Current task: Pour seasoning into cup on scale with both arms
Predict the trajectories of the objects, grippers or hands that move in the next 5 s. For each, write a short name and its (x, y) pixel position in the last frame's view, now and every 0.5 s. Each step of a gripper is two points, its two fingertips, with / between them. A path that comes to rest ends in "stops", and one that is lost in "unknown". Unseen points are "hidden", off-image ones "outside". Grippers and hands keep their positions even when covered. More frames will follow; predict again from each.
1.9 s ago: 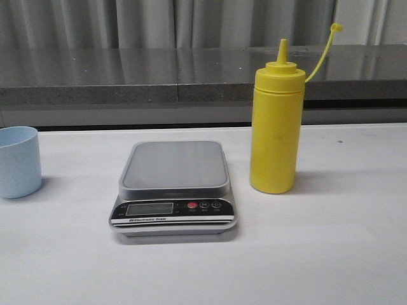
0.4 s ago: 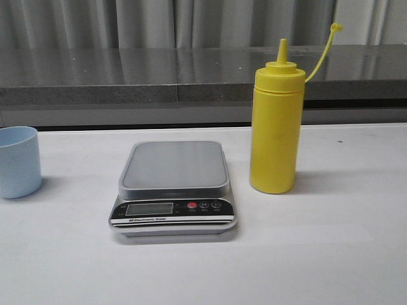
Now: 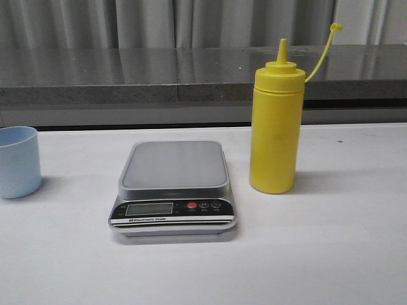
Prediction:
light blue cup: (14, 162) (14, 162) (14, 162) (14, 162) (50, 133) (94, 96) (151, 81) (174, 128) (174, 136) stops
robot's left gripper: outside outside outside outside/(14, 192) (2, 196)/(3, 196) (44, 118)/(45, 118) (157, 104)/(157, 104) (178, 149)/(183, 150) (172, 132)/(188, 133) (166, 94)/(167, 94) (112, 31)/(113, 31)

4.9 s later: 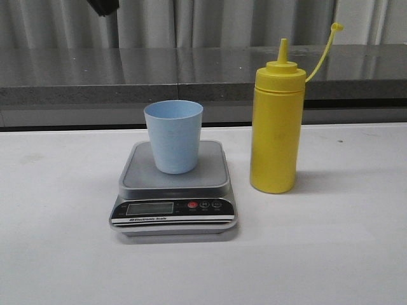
robot's left gripper: (127, 47)/(127, 47) outside outside outside outside stops
robot's right gripper: outside outside outside outside outside outside outside (363, 64)/outside (312, 102)/(362, 95) (276, 117)/(320, 115) (249, 120)/(289, 118)

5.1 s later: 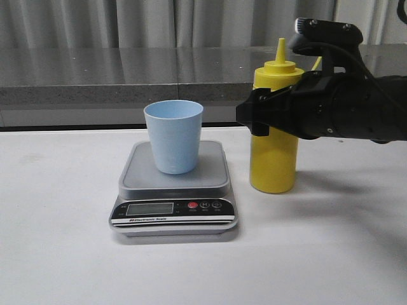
yellow squeeze bottle: (275, 124) (271, 116) (270, 78) (267, 63) (260, 65) (265, 58) (273, 49) (279, 60) (274, 97) (270, 116) (271, 118)
robot's right gripper: (245, 115)/(284, 113) (244, 114)/(276, 112) (243, 82)/(273, 66) (242, 84)/(250, 51) (240, 94)/(231, 62) (236, 64)/(213, 36) (243, 64)/(237, 27) (247, 65)/(273, 45) (242, 100)/(271, 93) (238, 112)/(273, 105) (255, 111)/(295, 103)

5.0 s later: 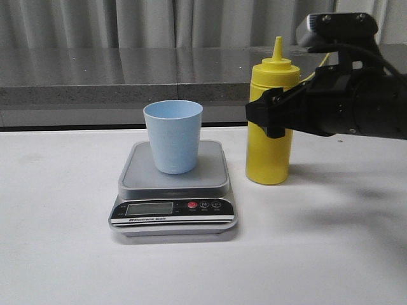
robot's right gripper: (255, 111)/(295, 103) (315, 39)/(324, 38) outside outside outside stops

